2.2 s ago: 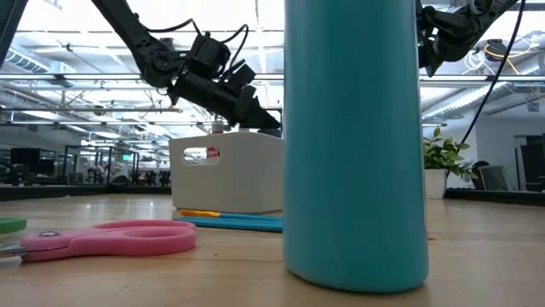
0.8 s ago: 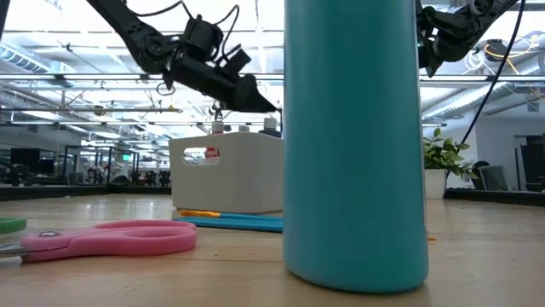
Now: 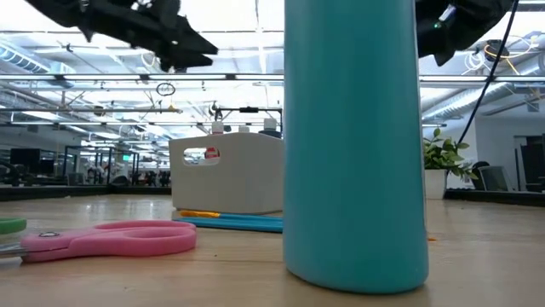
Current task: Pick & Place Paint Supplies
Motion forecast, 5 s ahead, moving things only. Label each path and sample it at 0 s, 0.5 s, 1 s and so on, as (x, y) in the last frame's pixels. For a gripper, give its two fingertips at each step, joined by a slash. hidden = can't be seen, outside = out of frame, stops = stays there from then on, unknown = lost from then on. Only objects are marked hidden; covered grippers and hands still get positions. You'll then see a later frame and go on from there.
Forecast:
thin blue paintbrush: (311, 220) (311, 220) (311, 220) (311, 220) (311, 220) (311, 220) (311, 220) (308, 220) (311, 210) (319, 105) hidden
robot's left gripper: (213, 61)/(218, 51) (195, 44)/(193, 24) (194, 31)/(184, 2) (192, 30)/outside (192, 31)/outside (192, 31)/outside (192, 31)/outside (192, 31)/outside (193, 24)/(182, 6) stops
robot's right gripper: (301, 62)/(302, 78) (321, 3)/(308, 39) outside/(336, 26) (414, 203)/(390, 206) (419, 232)/(401, 227) (412, 240)/(401, 234) (397, 235)/(392, 231) (390, 232)/(390, 232) (379, 204)/(379, 204) (374, 97)/(374, 97) (389, 4)/(389, 4)

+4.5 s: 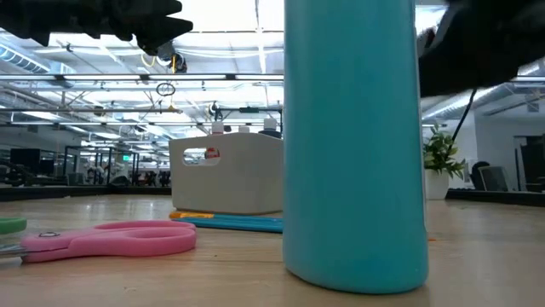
robot's left gripper: (193, 24)/(182, 6) (193, 24)/(182, 6) (193, 24)/(182, 6) (193, 24)/(182, 6) (193, 24)/(182, 6) (193, 24)/(182, 6) (193, 24)/(182, 6) (193, 24)/(182, 6) (193, 24)/(182, 6) (193, 24)/(182, 6) (192, 21)/outside
robot's right gripper: (374, 97)/(374, 97) (389, 4)/(389, 4) (391, 72)/(391, 72) (378, 110)/(378, 110) (382, 132)/(382, 132) (385, 136)/(385, 136) (384, 135)/(386, 136) (359, 83)/(362, 90) (368, 5)/(360, 26) outside outside

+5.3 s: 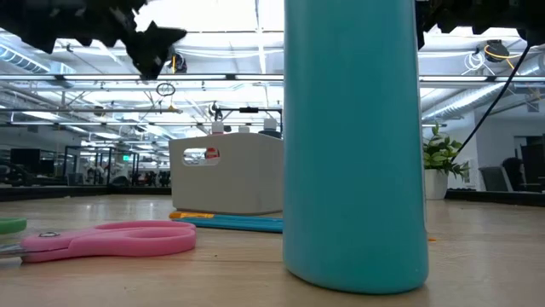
blue paintbrush with gold tip: (272, 220) (272, 220) (272, 220) (272, 220) (272, 220) (272, 215) (277, 183) (280, 65) (284, 32) (287, 64) (286, 70)
robot's left gripper: (186, 33)/outside (158, 110)/(83, 83) (189, 211)/(151, 217) (180, 224)/(135, 231) (167, 228)/(148, 231) (157, 232)/(155, 233) (184, 187)/(183, 186) (211, 73)/(210, 73) (228, 52)/(228, 52) (224, 85)/(224, 85) (223, 86)/(223, 86)
robot's right gripper: outside/(365, 1) outside/(365, 2) outside/(365, 3) outside/(365, 4) outside/(365, 4) outside/(365, 4) outside/(365, 4) outside/(366, 4) outside/(359, 17) (348, 19)/(337, 47) (331, 43)/(325, 64)

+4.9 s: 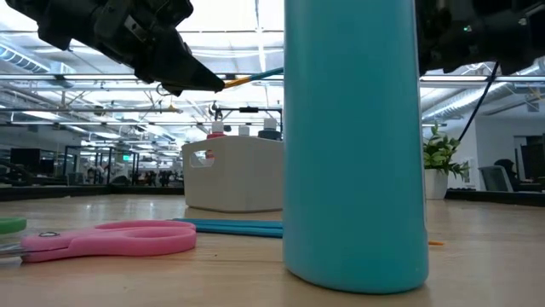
robot's left gripper: (223, 86)/(223, 86) (222, 88)/(222, 88) (222, 89)/(222, 89) (222, 90)/(222, 89) (222, 90)/(222, 89) (222, 90)/(221, 89) (232, 79)/(232, 72) (230, 87)/(228, 77) stops
robot's right gripper: (338, 46)/(331, 67) (309, 50)/(306, 68) (307, 63)/(305, 77) (306, 66)/(305, 73) (306, 68)/(305, 71) (306, 66)/(306, 67) (328, 60)/(328, 60) (383, 84)/(383, 85) (375, 117)/(375, 117) (370, 113)/(370, 113) (354, 90)/(355, 90)

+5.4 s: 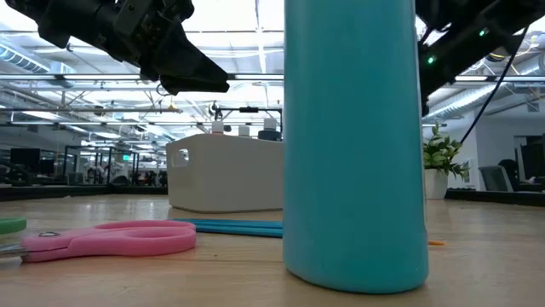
robot's left gripper: (229, 87)/(228, 78) (229, 88)/(227, 79) (229, 89)/(227, 80) (229, 89)/(227, 80) (229, 88)/(227, 80) (229, 88)/(227, 80) (229, 89)/(227, 80) (229, 89)/(227, 80) (229, 89)/(228, 78) (247, 77)/(226, 56) (276, 112)/(218, 80)
robot's right gripper: (357, 120)/(358, 120) (332, 130)/(332, 130) (335, 127)/(335, 127) (348, 127)/(348, 127) (344, 139)/(345, 140) (341, 138)/(347, 140) (339, 97)/(346, 104) (340, 61)/(344, 73) (341, 53)/(344, 67) (341, 54)/(344, 66) (343, 44)/(342, 58)

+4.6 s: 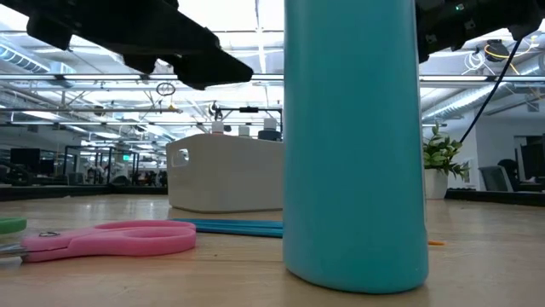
teal paint bottle: (354, 143) (354, 143) (393, 152) (422, 155) (422, 155) (422, 155) (423, 155) (409, 125) (342, 15) (304, 27) (266, 39)
robot's left gripper: (251, 73)/(214, 44) (288, 118)/(229, 84) (341, 173)/(262, 184) (436, 118)/(478, 24) (442, 107)/(491, 28) (445, 120)/(497, 67) (464, 132)/outside (466, 109)/(512, 71) outside outside (269, 59)/(270, 47)
robot's right gripper: (341, 53)/(343, 66) (343, 37)/(341, 52) outside outside outside outside outside outside outside outside (307, 32)/(309, 46)

